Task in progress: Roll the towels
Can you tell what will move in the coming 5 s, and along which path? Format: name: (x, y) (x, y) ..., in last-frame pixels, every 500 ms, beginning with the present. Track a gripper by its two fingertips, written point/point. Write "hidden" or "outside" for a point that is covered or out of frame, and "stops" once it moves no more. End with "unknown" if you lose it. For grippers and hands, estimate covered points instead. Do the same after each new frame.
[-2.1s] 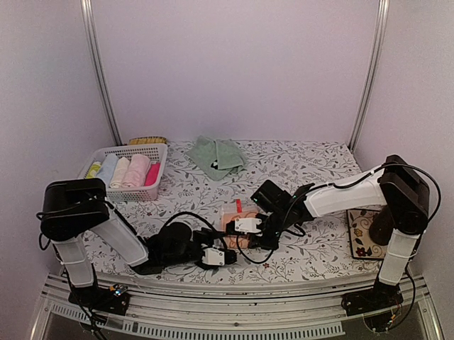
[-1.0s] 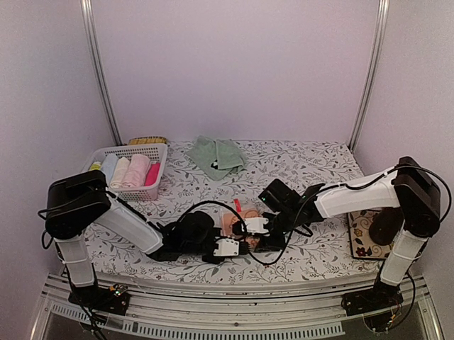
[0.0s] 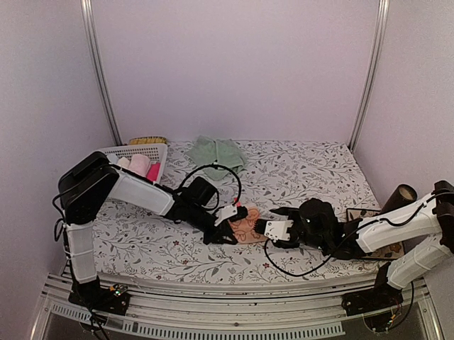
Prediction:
orange patterned towel: (242, 225) (239, 223) (239, 222) (238, 221) (237, 224) (235, 228) (233, 232) (235, 230) (237, 229) (239, 228) (241, 229)
robot's left gripper: (235, 240)/(235, 242) (229, 237)/(230, 238) (228, 235)/(228, 236) (229, 234)/(229, 235) (228, 232)/(229, 235) (207, 220)/(216, 237) (209, 228)/(217, 256) (219, 235)/(223, 259) (227, 234)/(229, 252) (230, 244)/(230, 248) (233, 244)/(234, 248)
robot's right gripper: (267, 230)/(271, 210) (263, 233)/(265, 213) (257, 245)/(255, 227) (250, 236)/(248, 221) (247, 229)/(246, 223) (244, 237)/(244, 232) (244, 246)/(243, 241) (243, 246)/(243, 241) (243, 246)/(243, 241) (246, 248)/(245, 237) (262, 242)/(267, 215)

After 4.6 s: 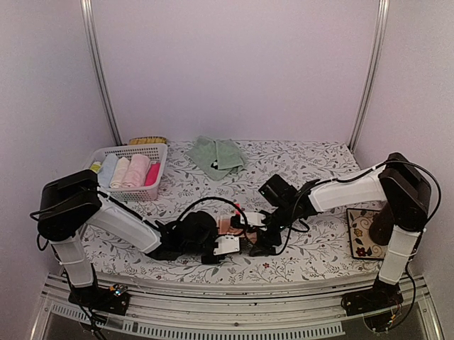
orange patterned towel: (239, 227) (242, 230) (245, 230) (249, 228) (250, 228) (248, 229) (244, 230) (241, 232) (243, 232) stops
robot's left gripper: (232, 244)/(232, 248) (235, 243)/(235, 248) (239, 239)/(240, 242) (241, 237)/(242, 240) (240, 236)/(241, 239) (232, 229)/(235, 242) (214, 216)/(221, 240) (219, 224)/(224, 253) (231, 235)/(232, 258) (234, 227)/(235, 251) (238, 232)/(239, 248)
robot's right gripper: (251, 254)/(250, 232) (266, 234)/(275, 206) (268, 218)/(282, 186) (259, 247)/(259, 220) (256, 239)/(255, 223) (254, 237)/(254, 233) (252, 240)/(252, 236) stops

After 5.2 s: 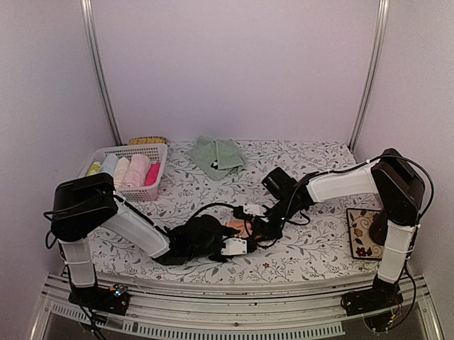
orange patterned towel: (245, 230) (249, 232) (251, 234) (252, 230) (257, 226) (260, 223) (264, 220) (266, 218) (265, 218) (262, 216) (260, 214)
robot's left gripper: (238, 232)/(239, 245) (243, 237)/(243, 241) (245, 234)/(245, 240) (249, 231)/(249, 236) (252, 228)/(253, 230) (256, 227)/(257, 228) (261, 225)/(262, 225) (265, 224)/(268, 223) (264, 222)/(266, 220) (262, 221)/(264, 219) (259, 219)/(262, 217)
robot's right gripper: (251, 243)/(250, 237) (261, 244)/(262, 227) (272, 237)/(277, 214) (268, 242)/(272, 217) (266, 217)/(285, 192) (271, 207)/(294, 202) (273, 226)/(291, 237) (271, 217)/(281, 232) (266, 212)/(272, 227) (263, 210)/(268, 224) (262, 209)/(266, 219)

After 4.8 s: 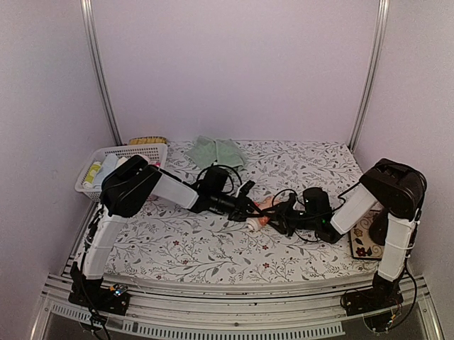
orange patterned towel: (260, 214) (259, 213) (258, 212) (256, 210) (254, 208) (255, 206) (256, 195) (257, 188) stops
robot's left gripper: (259, 219)/(262, 217) (258, 217)/(260, 215) (256, 216)/(258, 214) (255, 215)/(257, 213) (251, 211)/(253, 209) (228, 211)/(241, 204) (210, 182)/(225, 181) (229, 178)/(236, 178) (245, 184)/(242, 185) (249, 186)/(243, 187) (251, 195)/(251, 196)
robot's right gripper: (263, 212)/(267, 220) (258, 204)/(265, 217) (256, 204)/(264, 217) (256, 203)/(264, 217) (256, 205)/(257, 207) (258, 207)/(260, 210) (257, 195)/(259, 197) (257, 181)/(258, 181) (256, 186)/(257, 186) (254, 190)/(254, 190) (254, 186)/(255, 186)

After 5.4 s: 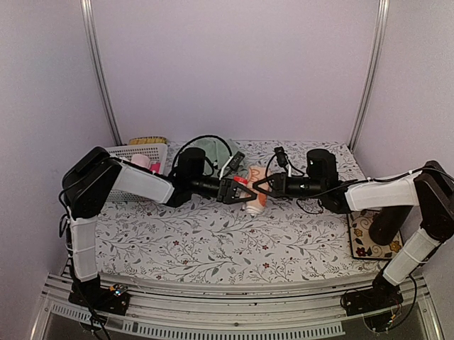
orange patterned towel: (257, 191) (257, 189) (223, 158) (182, 151) (154, 153) (150, 167) stops
robot's left gripper: (255, 196)/(256, 197) (256, 195)/(257, 195) (222, 165)/(223, 164) (170, 155)/(172, 154) (148, 161)/(150, 160) (147, 172)/(149, 172) (147, 176)/(154, 175) (135, 167)/(158, 163) (134, 143)/(158, 140) (136, 136)/(160, 133) (158, 145)/(166, 144)
robot's right gripper: (255, 186)/(256, 186) (255, 183)/(259, 185) (262, 173)/(277, 177) (268, 181)/(285, 184) (273, 186)/(291, 188) (277, 186)/(294, 188) (277, 187)/(294, 188) (277, 186)/(295, 188) (277, 186)/(296, 187) (287, 181)/(308, 182) (288, 182)/(310, 183)

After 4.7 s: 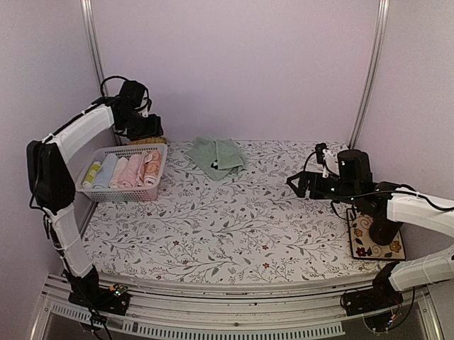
robot's left gripper: (147, 137)/(162, 134) (159, 157)/(166, 156) (169, 133)/(192, 130) (210, 162)/(228, 158) (218, 159)/(228, 153) (218, 158)/(228, 152) (218, 157)/(227, 152) (225, 159)/(227, 158) (244, 170)/(244, 170) (243, 172)/(251, 167) (218, 152)/(227, 146)
robot's right gripper: (288, 180)/(310, 182) (288, 182)/(310, 184) (292, 182)/(315, 184) (294, 181)/(317, 183) (293, 182)/(316, 184) (290, 184)/(314, 186) (288, 184)/(312, 186) (287, 184)/(311, 185) (279, 177)/(302, 176) (271, 170)/(294, 169) (250, 163)/(270, 167)

